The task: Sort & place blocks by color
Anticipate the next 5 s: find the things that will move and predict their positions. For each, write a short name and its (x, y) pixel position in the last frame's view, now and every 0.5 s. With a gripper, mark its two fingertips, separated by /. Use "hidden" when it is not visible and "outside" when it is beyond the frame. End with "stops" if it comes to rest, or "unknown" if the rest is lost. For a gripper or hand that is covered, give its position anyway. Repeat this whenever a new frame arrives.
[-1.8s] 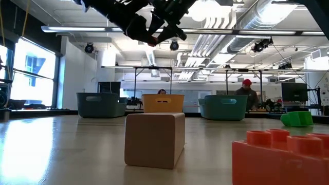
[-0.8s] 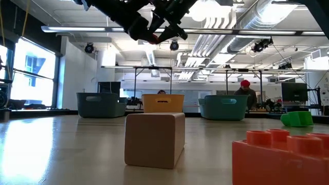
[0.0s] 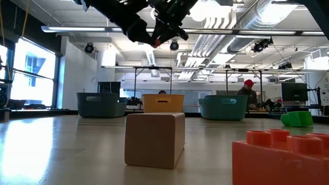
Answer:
small red block: (156, 43) (169, 65) (167, 85) (167, 89) (167, 92) hidden hidden hidden hidden hidden hidden
robot's left gripper: (152, 39)/(155, 42) (139, 52)/(143, 56) (126, 63)/(127, 68) (117, 74)/(114, 77) (100, 91)/(96, 96) (99, 92)/(95, 97) (99, 92)/(95, 96) (101, 92)/(98, 96) (103, 91)/(100, 95) (105, 91)/(101, 95) (107, 90)/(104, 94)
robot's right gripper: (153, 43)/(155, 45) (167, 65)/(170, 66) (165, 85)/(168, 85) (165, 89)/(168, 89) (166, 90)/(169, 91) (165, 88)/(173, 90) (180, 85)/(185, 85) (206, 85)/(208, 83) (229, 78)/(228, 74) (256, 77)/(254, 73) (280, 68)/(277, 67)

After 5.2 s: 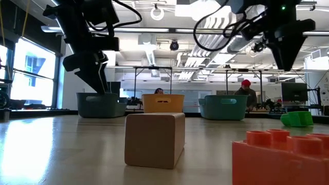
green two-lobed block: (297, 119) (297, 119) (297, 119) (297, 119) (304, 120) (303, 119) (271, 116) (256, 117) (256, 117) (256, 117) (252, 115)
robot's right gripper: (287, 71)/(282, 69) (310, 92)/(292, 90) (300, 101)/(281, 98) (306, 117)/(285, 112) (310, 127)/(295, 123) (310, 125)/(301, 122) (255, 104)/(255, 104) (247, 96)/(246, 96) (248, 103)/(246, 103) (257, 115)/(254, 113) (262, 116)/(261, 116)

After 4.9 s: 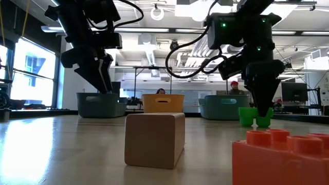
green two-lobed block: (256, 117) (238, 108) (220, 98) (199, 86) (173, 67) (162, 58) (157, 52) (153, 48) (153, 47) (136, 68) (124, 74)
robot's left gripper: (111, 90)/(106, 92) (111, 90)/(106, 92) (111, 91)/(107, 92) (126, 85)/(123, 83) (144, 68)/(141, 65) (150, 57)/(145, 51) (155, 49)/(151, 40) (158, 44)/(155, 35) (157, 42)/(156, 39) (145, 62)/(144, 62) (127, 61)/(127, 63)
robot's right gripper: (261, 117)/(260, 115) (262, 116)/(261, 115) (245, 108)/(245, 108) (200, 87)/(201, 88) (176, 72)/(177, 74) (166, 62)/(168, 65) (157, 49)/(158, 53) (156, 48)/(157, 52) (156, 48)/(157, 52) (155, 43)/(158, 52) (157, 39)/(159, 50)

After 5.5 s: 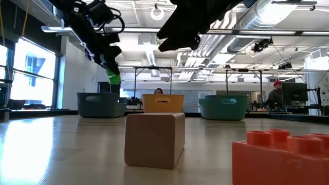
green two-lobed block: (114, 76) (107, 82) (106, 93) hidden hidden hidden hidden hidden hidden hidden hidden
red studded brick: (285, 161) (285, 161) (285, 161) (285, 161) (285, 161) (285, 161) (285, 161) (284, 160) (282, 160) (248, 108) (191, 47)
robot's left gripper: (116, 72)/(118, 73) (109, 79)/(111, 79) (111, 94)/(113, 94) (110, 94)/(114, 94) (110, 81)/(115, 81) (114, 79)/(119, 77) (110, 72)/(113, 66) (99, 66)/(101, 58) (97, 64)/(98, 56) (99, 64)/(101, 57) (97, 61)/(97, 52)
robot's right gripper: (158, 38)/(160, 49) (159, 36)/(160, 48) (163, 24)/(163, 40) (175, 10)/(170, 30) outside/(183, 15) outside outside/(224, 4) outside/(236, 113) outside/(243, 168) (293, 175)/(248, 166) (183, 52)/(178, 60)

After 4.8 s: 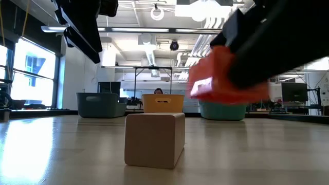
red studded brick: (227, 77) (166, 47) (157, 61) (166, 80) hidden hidden hidden hidden hidden hidden hidden
robot's left gripper: (99, 62)/(100, 54) (95, 57)/(94, 48) (105, 47)/(106, 40) (106, 46)/(107, 39) (109, 42)/(110, 34) (109, 42)/(110, 34) (109, 43)/(109, 34) (109, 43)/(109, 34) (109, 43)/(109, 34) (110, 41)/(110, 32) (112, 39)/(113, 29)
robot's right gripper: (225, 85)/(206, 93) (151, 47)/(154, 52) (150, 66)/(154, 66) (163, 80)/(167, 81) (163, 90)/(169, 91) (164, 90)/(172, 92) (178, 62)/(185, 67) (219, 57)/(223, 65) (280, 49)/(274, 61) outside outside

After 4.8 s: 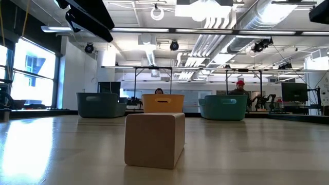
green rectangular brick: hidden hidden hidden hidden hidden hidden hidden (318, 96) (237, 70) (188, 41) (166, 15)
robot's left gripper: (112, 39)/(113, 29) (112, 39)/(113, 29) (112, 39)/(113, 29) (112, 39)/(113, 29) (112, 39)/(113, 29) (112, 39)/(113, 29) (112, 39)/(113, 29) (114, 38)/(112, 31) (114, 38)/(111, 31) (116, 41)/(114, 36) (124, 46)/(125, 45)
robot's right gripper: outside outside outside outside outside outside outside (320, 110)/(297, 105) (218, 76)/(215, 77) (162, 34)/(168, 40) (154, 5)/(162, 12)

